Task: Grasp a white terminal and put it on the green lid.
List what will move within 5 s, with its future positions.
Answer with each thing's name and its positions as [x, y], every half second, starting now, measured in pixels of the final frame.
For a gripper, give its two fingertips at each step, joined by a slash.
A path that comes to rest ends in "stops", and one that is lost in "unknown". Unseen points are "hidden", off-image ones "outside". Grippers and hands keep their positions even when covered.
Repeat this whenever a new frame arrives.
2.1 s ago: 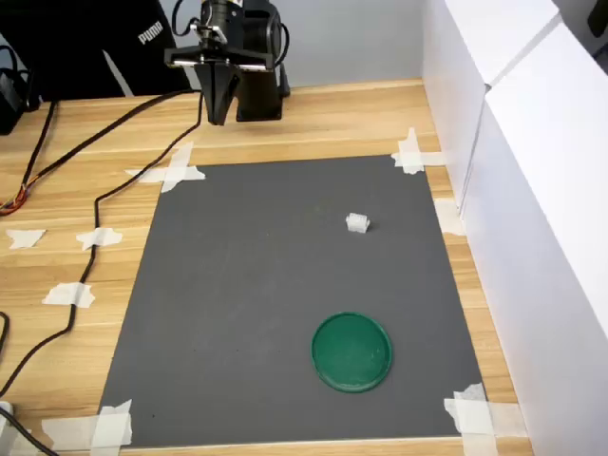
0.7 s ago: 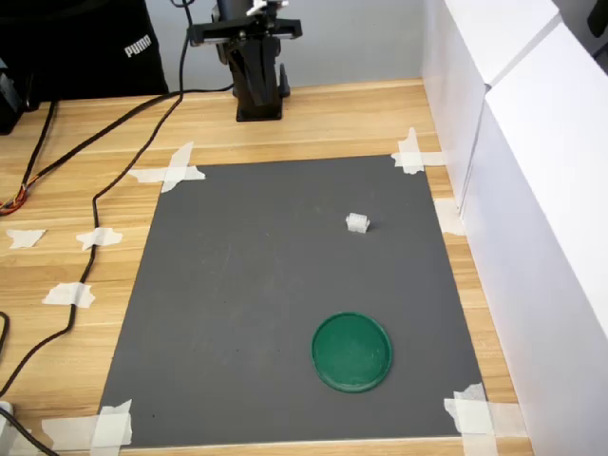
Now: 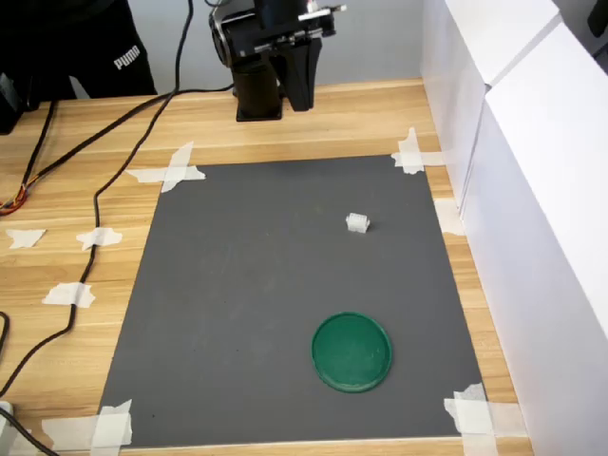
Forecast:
white terminal: [357, 223] [357, 223] [357, 223] [357, 223] [357, 223] [357, 223] hidden hidden hidden hidden [369, 266]
gripper: [308, 109]/[304, 111] [352, 115]/[323, 142] [351, 140]/[335, 175] [366, 157]/[354, 192] [369, 182]/[357, 220] [366, 202]/[355, 241] [367, 205]/[356, 244] [366, 211]/[357, 237] [362, 220]/[360, 226] [361, 220]/[358, 226] [376, 264]/[371, 271]

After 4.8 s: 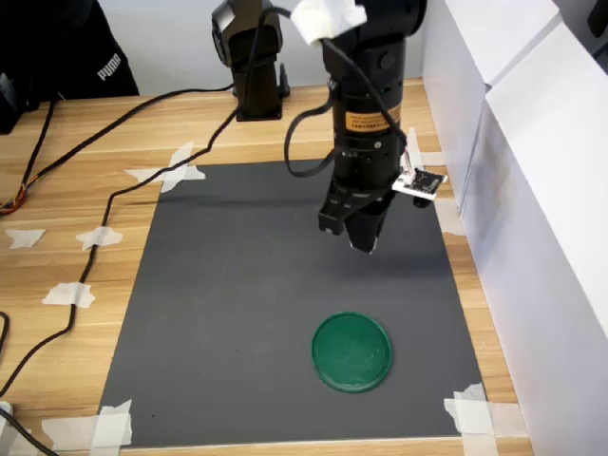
white terminal: [363, 242] [380, 313] hidden [354, 347] [358, 346] [363, 345] stops
gripper: [369, 240]/[365, 246] [387, 317]/[381, 324] [342, 334]/[334, 341] [365, 322]/[344, 343] [372, 294]/[341, 324] [354, 226]/[354, 226] [293, 152]/[293, 152] [216, 93]/[216, 93] [213, 73]/[213, 73] [229, 107]/[229, 107] [231, 113]/[231, 113]

